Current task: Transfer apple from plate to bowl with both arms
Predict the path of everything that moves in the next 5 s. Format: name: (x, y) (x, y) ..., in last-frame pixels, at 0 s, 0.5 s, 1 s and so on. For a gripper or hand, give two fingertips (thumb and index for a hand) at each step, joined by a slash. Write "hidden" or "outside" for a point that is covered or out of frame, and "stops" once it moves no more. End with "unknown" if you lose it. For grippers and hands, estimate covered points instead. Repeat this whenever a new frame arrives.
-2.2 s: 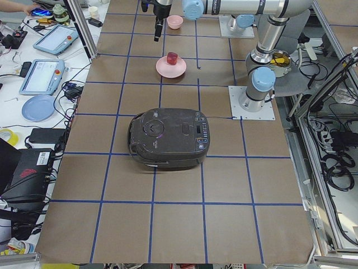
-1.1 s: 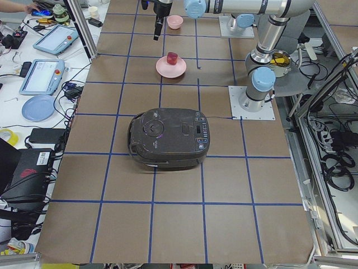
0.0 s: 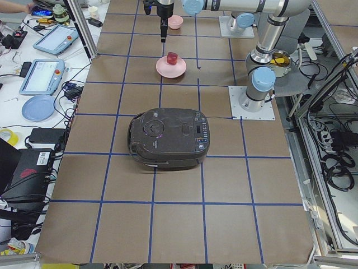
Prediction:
person's hand: (35, 5)/(32, 12) (35, 5)/(34, 11) (36, 5)/(35, 10) (36, 5)/(38, 9) (37, 5)/(41, 9) (37, 5)/(41, 9) (37, 5)/(40, 10) (37, 5)/(40, 11) (37, 5)/(43, 10) stops

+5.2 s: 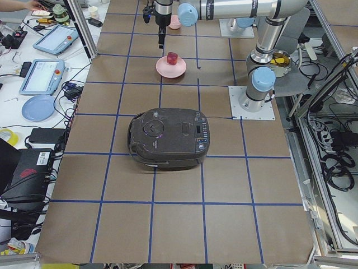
person's hand: (40, 5)/(46, 10) (39, 5)/(43, 10) (38, 5)/(40, 10) (28, 10)/(33, 13) (19, 16)/(26, 15) (17, 16)/(25, 15) (17, 16)/(26, 14) (16, 17)/(24, 15) (13, 20)/(17, 18) stops
robot's left gripper: (160, 49)/(161, 39) (160, 48)/(161, 38) (163, 52)/(164, 42) (166, 56)/(166, 47) (167, 61)/(167, 51) (170, 62)/(170, 52) (171, 64)/(171, 54) (172, 65)/(172, 56) (172, 66)/(172, 57) (171, 64)/(171, 56) (168, 58)/(168, 49)
robot's right gripper: outside outside outside outside outside outside outside outside outside (171, 18)/(172, 11) (175, 35)/(175, 28)

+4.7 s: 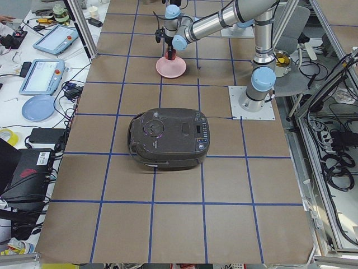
red apple: (171, 54) (169, 51) (167, 47) (166, 45) (166, 44) (166, 44) (166, 44) (166, 44) (167, 43) (167, 41) (169, 36)
robot's left gripper: (170, 61)/(170, 53) (167, 56)/(168, 48) (166, 54)/(167, 45) (164, 52)/(165, 43) (164, 52)/(165, 42) (165, 51)/(165, 42) (165, 51)/(165, 42) (165, 52)/(166, 42) (165, 51)/(165, 42) (167, 50)/(166, 41) (166, 41)/(164, 33)
robot's right gripper: (173, 27)/(173, 20) (176, 36)/(177, 30) (177, 34)/(177, 33) (174, 31)/(175, 30) (173, 31)/(173, 30) (173, 40)/(173, 39) (175, 46)/(175, 46) (173, 48)/(173, 42) (163, 29)/(164, 20) (164, 2)/outside outside

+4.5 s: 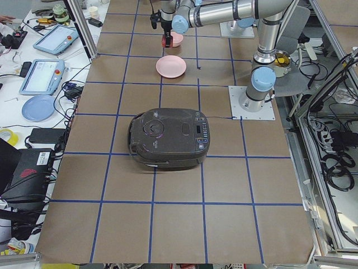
red apple: (167, 41) (169, 35) (171, 30) (173, 31) (173, 34) (174, 36) stops
robot's left gripper: (167, 49)/(166, 40) (167, 41)/(165, 32) (172, 38)/(169, 30) (174, 39)/(171, 31) (174, 40)/(172, 32) (175, 42)/(172, 34) (175, 41)/(173, 31) (174, 39)/(173, 29) (173, 40)/(172, 30) (170, 42)/(169, 31) (164, 42)/(164, 30)
robot's right gripper: (164, 0)/outside outside stops

